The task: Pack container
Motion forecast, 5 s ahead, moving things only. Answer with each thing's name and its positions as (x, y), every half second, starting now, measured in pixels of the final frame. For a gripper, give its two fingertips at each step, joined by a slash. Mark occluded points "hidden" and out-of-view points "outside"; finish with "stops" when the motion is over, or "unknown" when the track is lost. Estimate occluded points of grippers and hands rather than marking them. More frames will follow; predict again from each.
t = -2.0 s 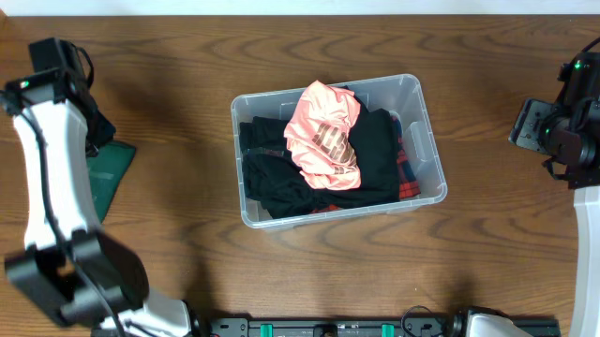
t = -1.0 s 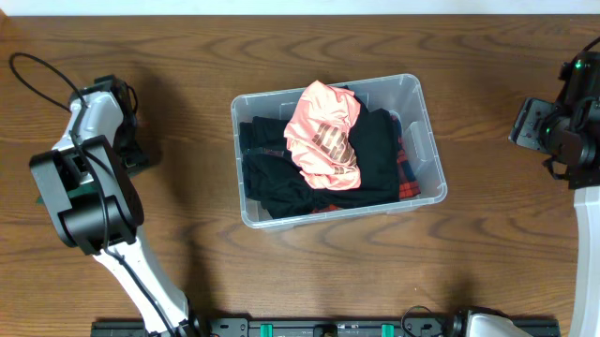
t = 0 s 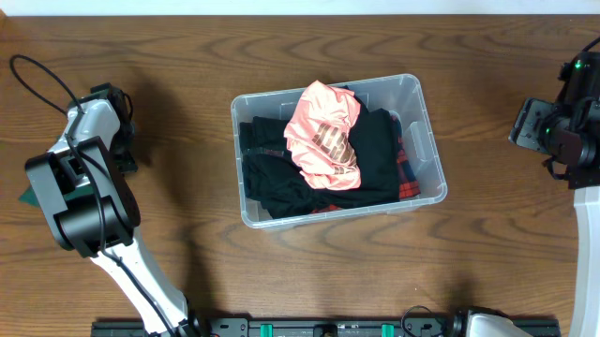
folded dark green garment: (79, 176) (112, 157) (169, 157) (169, 157) (169, 157) (168, 158) (172, 147) (231, 89) (349, 119) (386, 144) (399, 152)
robot's left gripper: (99, 189)/(99, 189) (96, 131)/(97, 131) (159, 106)/(162, 105) (174, 147)/(192, 146) (170, 159)/(195, 156) (180, 160)/(187, 159) (173, 149)/(175, 149) (235, 94)/(236, 93) (363, 128)/(365, 128) (385, 130)/(401, 132) (230, 93)/(254, 90)
robot's right gripper: (528, 121)/(570, 135) (528, 121)/(571, 135) (528, 122)/(571, 135) (528, 122)/(571, 136) (528, 122)/(571, 136) (528, 122)/(571, 136) (528, 122)/(571, 136) (528, 122)/(571, 136) (528, 122)/(571, 136) (527, 122)/(570, 136) (468, 118)/(494, 116)

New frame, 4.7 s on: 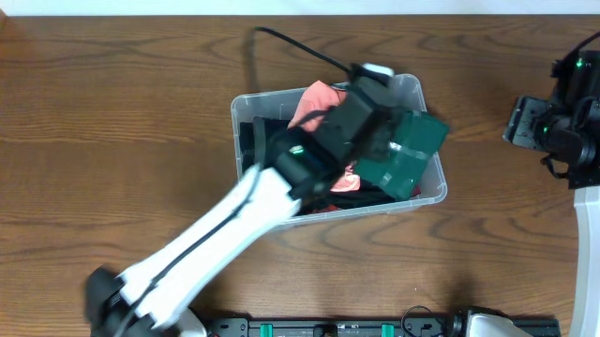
folded dark green garment: (401, 154) (397, 151) (393, 148) (387, 138) (388, 140) (388, 145) (389, 149) (393, 144) stops
robot's left gripper: (362, 113)/(383, 118) (167, 108)/(190, 99) (133, 114)/(158, 101) (133, 114)/(159, 101) (133, 114)/(159, 101) (133, 115)/(159, 101) (133, 115)/(159, 101) (124, 136)/(175, 110) (129, 152)/(182, 129) (121, 241)/(170, 214) (120, 265)/(171, 238)
robot's right gripper: (516, 117)/(558, 128) (436, 127)/(454, 123) (388, 125)/(405, 120) (383, 116)/(404, 106) (403, 143)/(428, 132) (400, 200)/(422, 192) (387, 184)/(411, 180) (391, 113)/(441, 105) (446, 119)/(504, 124) (467, 194)/(525, 204) (462, 227)/(519, 237)

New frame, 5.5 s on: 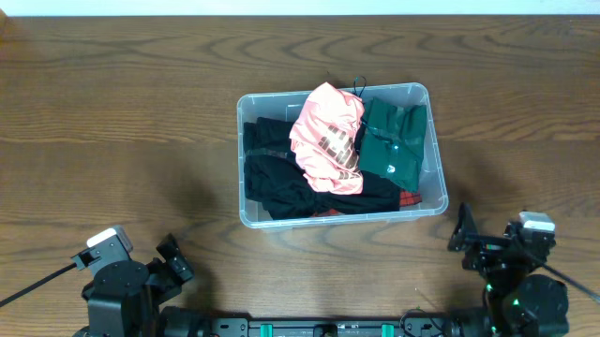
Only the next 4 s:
robot's left gripper: (120, 265)/(171, 238) (120, 265)/(171, 238) (120, 265)/(171, 238) (120, 265)/(171, 238) (139, 228)/(186, 210) (144, 197)/(195, 188) stops
robot's right gripper: (465, 202)/(520, 212) (450, 183)/(501, 190) stops

